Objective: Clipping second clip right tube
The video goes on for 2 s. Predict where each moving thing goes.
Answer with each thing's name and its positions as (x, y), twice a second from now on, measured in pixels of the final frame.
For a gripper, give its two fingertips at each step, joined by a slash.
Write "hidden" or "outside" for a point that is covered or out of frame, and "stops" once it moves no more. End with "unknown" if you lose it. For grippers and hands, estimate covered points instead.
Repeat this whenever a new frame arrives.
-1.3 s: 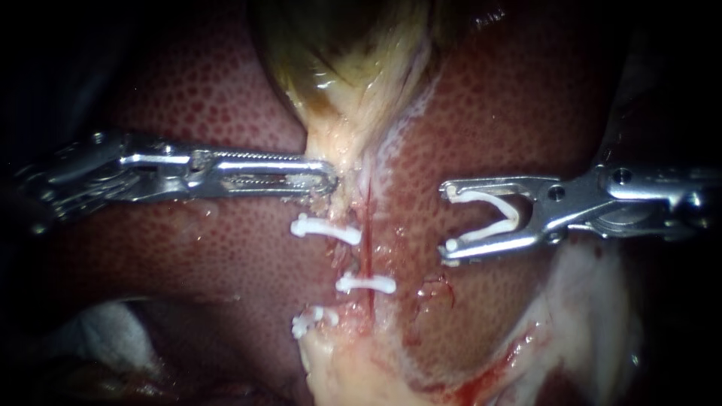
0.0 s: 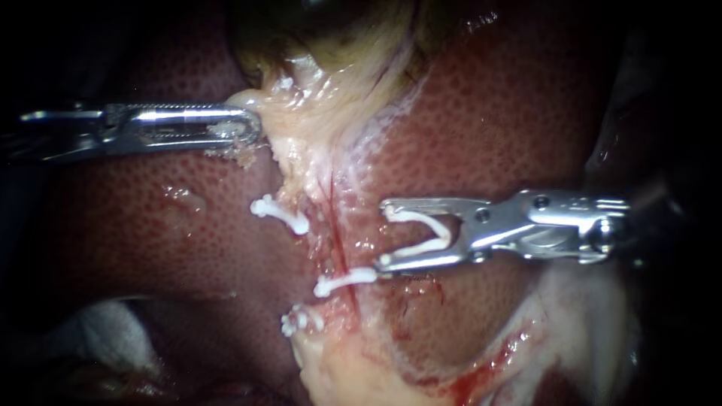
white surgical clip: (416, 235) (361, 256) (345, 273) (336, 283) (336, 277)
right gripper: (381, 206)/(376, 266) (340, 231)/(326, 281) (320, 251)/(312, 301) (306, 279)/(301, 298) (304, 277)/(301, 289)

